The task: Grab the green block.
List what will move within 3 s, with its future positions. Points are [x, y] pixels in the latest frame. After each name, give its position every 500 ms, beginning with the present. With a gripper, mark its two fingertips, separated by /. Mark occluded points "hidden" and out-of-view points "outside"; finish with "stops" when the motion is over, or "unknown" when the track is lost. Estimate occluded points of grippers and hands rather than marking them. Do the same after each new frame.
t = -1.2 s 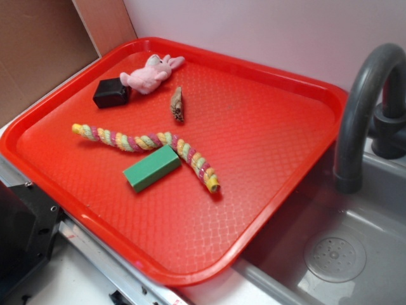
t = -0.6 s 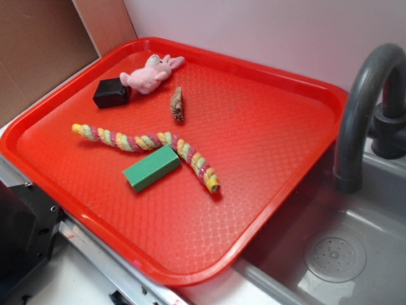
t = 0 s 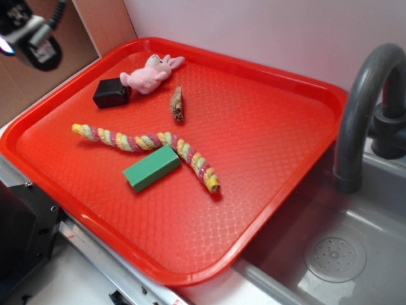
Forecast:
green block: [152, 168] [152, 168] [152, 168] [152, 168] [155, 171] [157, 172] [138, 135]
robot's right gripper: [27, 52]/[56, 62] [85, 98]/[112, 113] [120, 133]/[149, 159] [135, 156]/[164, 186] [138, 169]/[167, 197] [148, 173]/[168, 194] [128, 141]/[149, 160]

